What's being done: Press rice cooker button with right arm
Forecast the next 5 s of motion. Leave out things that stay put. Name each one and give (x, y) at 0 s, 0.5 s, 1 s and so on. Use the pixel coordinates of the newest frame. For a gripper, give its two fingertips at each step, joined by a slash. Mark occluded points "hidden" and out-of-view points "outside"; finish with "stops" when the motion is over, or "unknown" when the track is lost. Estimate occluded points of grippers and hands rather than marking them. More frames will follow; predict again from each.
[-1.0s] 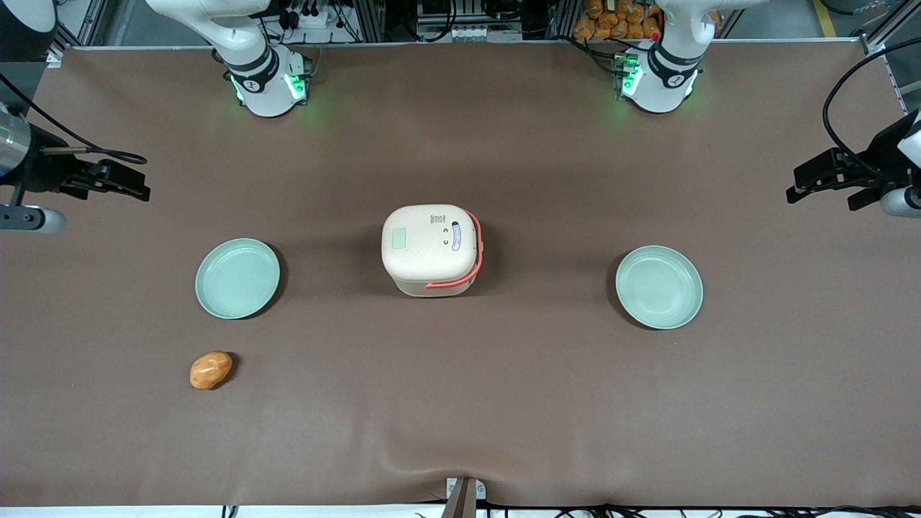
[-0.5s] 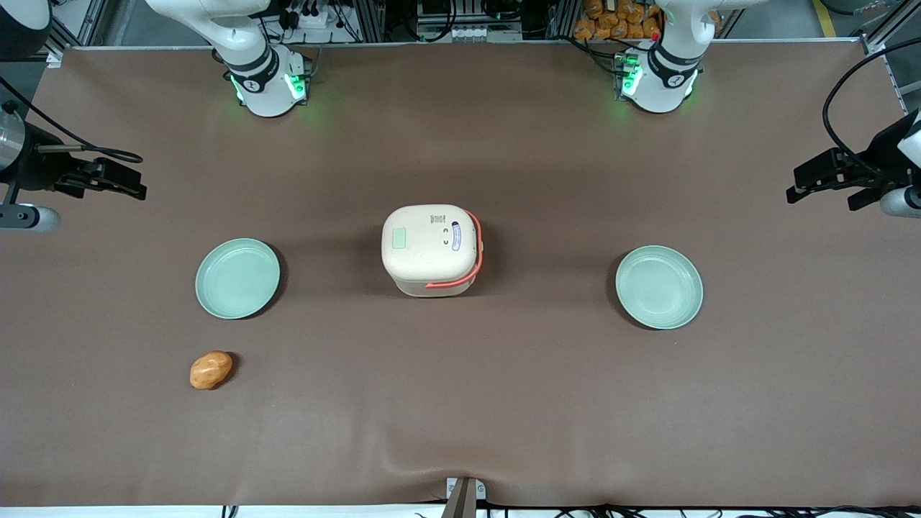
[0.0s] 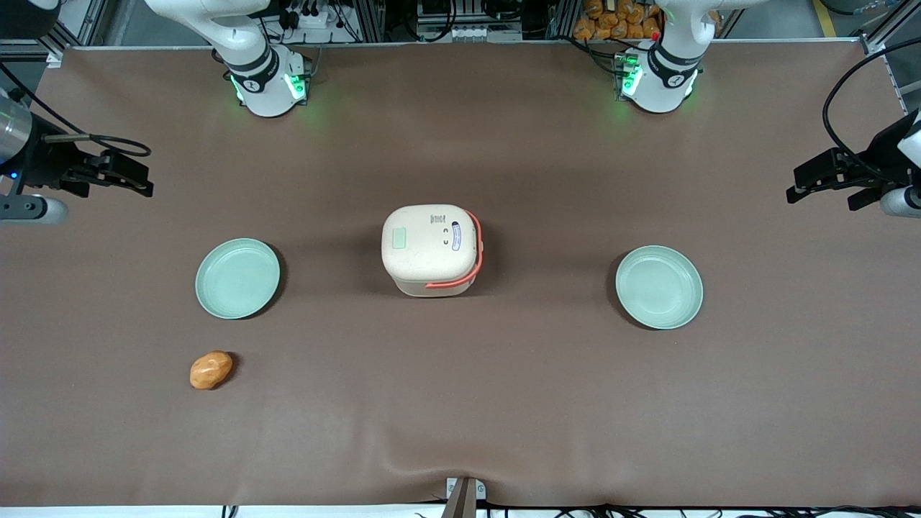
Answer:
white rice cooker lid: (429, 242) (429, 242) (429, 242) (429, 242) (429, 242) (429, 242) (429, 242) (429, 242) (439, 234) (455, 222) (466, 222)
gripper: (90, 192)/(149, 191) (136, 190)/(195, 183) (236, 202)/(289, 187) (330, 201)/(346, 199) (375, 216)/(376, 216) (392, 234)/(392, 234) (395, 236)/(396, 236) (396, 236)/(397, 236) (392, 242)/(400, 241) (350, 243)/(394, 236) (243, 220)/(298, 217)

